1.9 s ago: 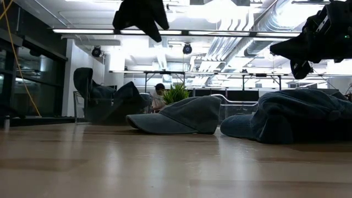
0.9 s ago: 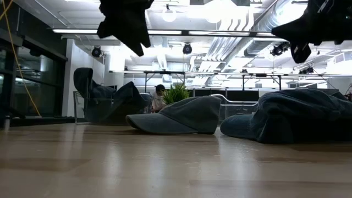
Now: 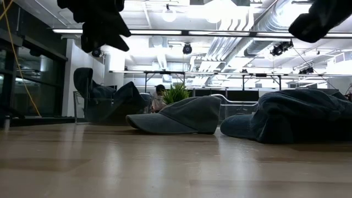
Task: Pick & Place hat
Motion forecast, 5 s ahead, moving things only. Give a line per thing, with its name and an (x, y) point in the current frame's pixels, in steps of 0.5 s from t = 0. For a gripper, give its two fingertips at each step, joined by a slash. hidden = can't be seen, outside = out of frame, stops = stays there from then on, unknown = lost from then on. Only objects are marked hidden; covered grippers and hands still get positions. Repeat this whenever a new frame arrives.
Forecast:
dark blue baseball cap: (294, 117) (294, 117) (294, 117) (295, 116) (296, 116) (297, 116) (299, 106) (303, 91) (307, 75) (289, 57) (256, 39)
robot's left gripper: (128, 46)/(130, 37) (126, 44)/(127, 35) (122, 41)/(121, 30) (119, 40)/(118, 28) (115, 42)/(114, 30) (114, 42)/(112, 30) (113, 41)/(111, 29) (113, 41)/(111, 30) (118, 37)/(116, 25) (140, 14)/(140, 1) outside
robot's right gripper: (339, 22)/(339, 22) outside outside outside/(338, 113) outside/(322, 116) (324, 125)/(306, 99) (307, 120)/(295, 99) (314, 92)/(313, 91) (308, 51)/(307, 51) (263, 2)/(262, 2) outside

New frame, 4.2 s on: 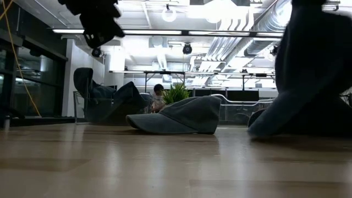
dark blue baseball cap: (309, 69) (276, 50) (243, 31) (210, 20) (177, 10) (164, 4) (169, 6) (193, 15) (211, 24) (207, 27) (198, 26)
robot's left gripper: (122, 31)/(120, 18) (147, 10)/outside (163, 5)/outside (166, 6)/(165, 4) outside outside outside outside outside stops
robot's right gripper: (296, 32)/(296, 32) outside outside outside outside outside outside outside outside outside outside

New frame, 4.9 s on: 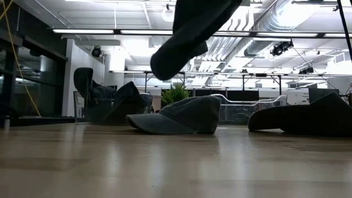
dark blue baseball cap: (198, 26) (197, 24) (196, 22) (193, 20) (190, 19) (189, 17) (189, 17) (190, 18) (192, 19) (194, 16) (195, 12)

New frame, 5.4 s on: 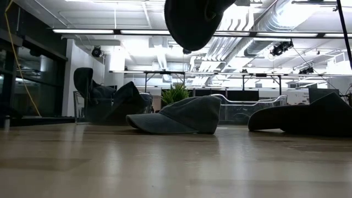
dark blue baseball cap: (197, 10) (199, 13) (203, 16) (207, 18) (195, 22) (166, 35) (145, 38) (134, 37) (130, 54) (127, 65) (127, 67)
robot's left gripper: outside outside outside (201, 1)/(201, 1) (179, 14)/(179, 14) (153, 28)/(153, 28) (135, 36)/(135, 36) (124, 31)/(124, 31) (123, 51)/(123, 51) (119, 61)/(119, 61) (119, 61)/(119, 61)
robot's right gripper: outside outside outside outside outside (199, 14)/(197, 16) (182, 9)/(182, 12) (181, 9)/(182, 12) (181, 8)/(182, 11) (170, 7)/(172, 11) (152, 19)/(154, 23)

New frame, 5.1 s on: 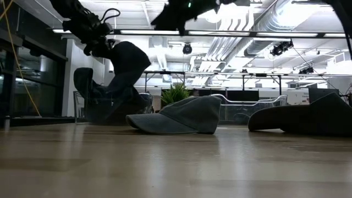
dark blue baseball cap: (127, 67) (127, 68) (127, 66) (127, 65) (124, 64) (123, 67) (121, 69) (119, 73) (119, 79) (119, 86) (119, 89)
robot's left gripper: (119, 60)/(119, 60) (119, 59)/(119, 59) (120, 58)/(120, 58) (120, 57)/(120, 57) (121, 57)/(121, 57) (123, 53)/(123, 53) (122, 54)/(122, 54) (122, 66)/(122, 66) (116, 72)/(116, 72) (118, 75)/(118, 75) (118, 77)/(118, 77)
robot's right gripper: (151, 24)/(153, 29) (143, 54)/(148, 58) (146, 51)/(151, 55) (141, 54)/(144, 59) (135, 52)/(135, 52) (131, 44)/(132, 44) (123, 50)/(123, 51) (120, 51)/(121, 51) (117, 62)/(117, 62) (114, 59)/(114, 59) (111, 63)/(111, 64)

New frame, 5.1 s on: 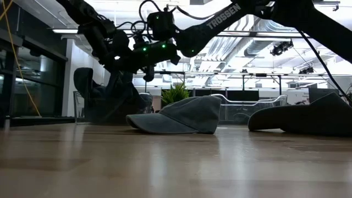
robot's left gripper: (117, 77)/(118, 78) (113, 71)/(117, 74) (112, 66)/(117, 69) (114, 64)/(120, 66) (118, 36)/(123, 33) (116, 16)/(116, 15) (116, 17)/(116, 17) (112, 33)/(112, 33) (111, 73)/(111, 73) (122, 101)/(122, 101) (118, 113)/(135, 103)
robot's right gripper: (110, 63)/(110, 63) (110, 64)/(110, 65) (108, 62)/(114, 67) (108, 55)/(116, 63) (129, 24)/(134, 30) (158, 10)/(160, 16) (220, 20)/(218, 27) (271, 20)/(268, 29) (282, 26)/(279, 35) (290, 27)/(288, 35) (290, 27)/(288, 34)

